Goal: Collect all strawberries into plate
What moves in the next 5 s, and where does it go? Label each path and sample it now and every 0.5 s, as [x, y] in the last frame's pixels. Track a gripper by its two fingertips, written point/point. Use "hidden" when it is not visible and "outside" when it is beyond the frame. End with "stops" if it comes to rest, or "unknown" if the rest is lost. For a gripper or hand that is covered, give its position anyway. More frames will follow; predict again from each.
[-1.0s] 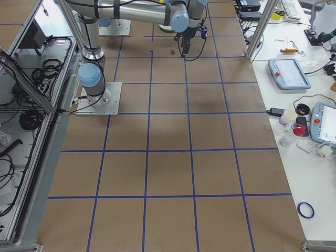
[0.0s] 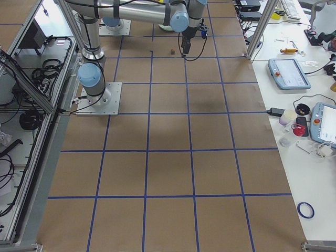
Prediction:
robot's left gripper: [168, 16]/[167, 18] [170, 15]/[168, 19] [177, 19]/[176, 25] [175, 32]/[176, 38] [172, 42]/[174, 47] [172, 47]/[173, 52] [171, 50]/[172, 53] [174, 45]/[175, 48] [179, 30]/[180, 33] [177, 15]/[176, 18] [171, 18]/[170, 20]

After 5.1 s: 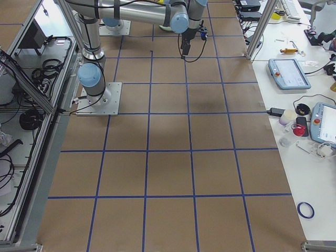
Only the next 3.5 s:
robot's left gripper: [171, 18]/[169, 21] [173, 15]/[171, 21] [181, 5]/[180, 12] outside/[184, 2] outside outside outside outside/[180, 2]
robot's right gripper: [182, 49]/[183, 59] [182, 49]/[182, 58] [183, 49]/[184, 58] [183, 43]/[183, 52] [180, 40]/[180, 49] [180, 39]/[180, 48] [181, 35]/[181, 45] [181, 33]/[182, 42]

